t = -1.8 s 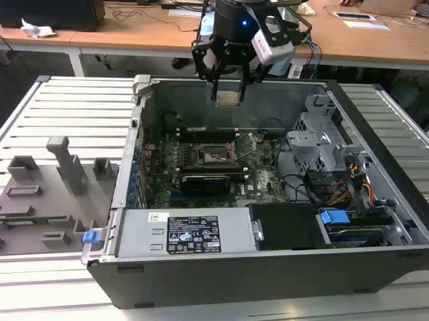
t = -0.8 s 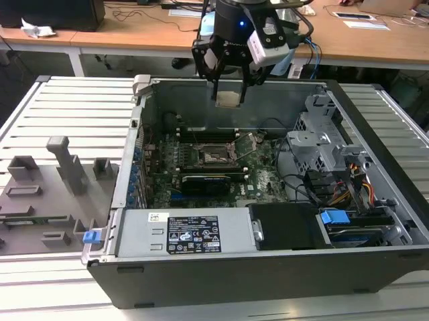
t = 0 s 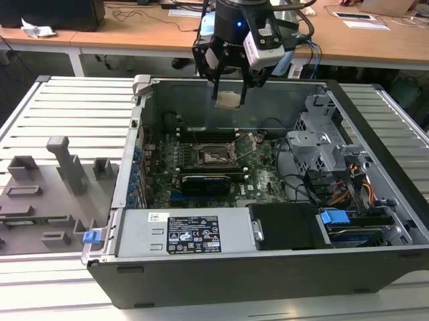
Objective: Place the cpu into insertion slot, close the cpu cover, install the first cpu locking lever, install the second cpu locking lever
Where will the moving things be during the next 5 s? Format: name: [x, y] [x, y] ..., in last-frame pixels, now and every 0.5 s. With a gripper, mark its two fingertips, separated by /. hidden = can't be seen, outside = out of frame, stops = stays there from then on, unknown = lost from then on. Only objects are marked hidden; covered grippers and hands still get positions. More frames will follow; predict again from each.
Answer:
gripper: [240, 103]/[217, 99] [240, 104]/[217, 100] [240, 104]/[218, 100] [241, 105]/[219, 99] [241, 106]/[219, 100] [241, 107]/[219, 101] [241, 108]/[220, 101] [241, 109]/[220, 101] [241, 111]/[222, 102] stops

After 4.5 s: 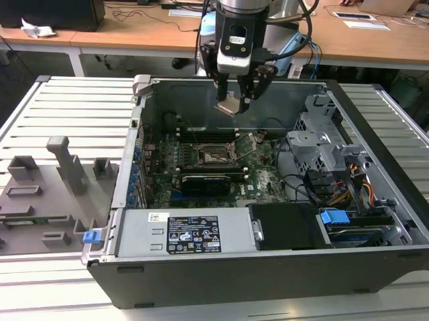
silver square CPU: [229, 106] [229, 107] [229, 109] [229, 111] [229, 112] [230, 114] [230, 115] [230, 117] [230, 119] [230, 121] [230, 123]
gripper: [241, 112]/[223, 102] [241, 114]/[223, 104] [241, 116]/[223, 106] [240, 118]/[224, 107] [240, 120]/[225, 109] [240, 122]/[225, 110] [239, 124]/[226, 111] [239, 126]/[228, 113] [238, 128]/[229, 114] [237, 130]/[230, 116] [237, 132]/[230, 118]

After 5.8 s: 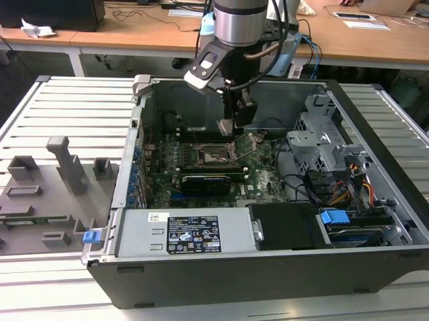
silver square CPU: [229, 126] [229, 128] [228, 130] [228, 132] [228, 133] [227, 135] [227, 137] [227, 138] [227, 140] stops
gripper: [236, 136]/[229, 122] [236, 137]/[229, 123] [235, 139]/[229, 125] [235, 140]/[229, 126] [234, 143]/[230, 129] [234, 145]/[230, 131] [234, 147]/[229, 133] [233, 148]/[229, 134] [233, 150]/[229, 135] stops

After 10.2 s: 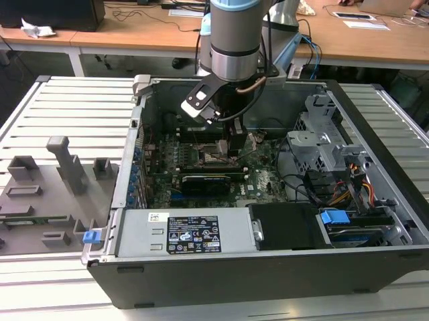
gripper: [232, 156]/[228, 142] [232, 156]/[228, 142] [232, 157]/[228, 142] [232, 157]/[228, 143] [230, 156]/[227, 142] [226, 155]/[223, 141] [225, 155]/[223, 141] stops

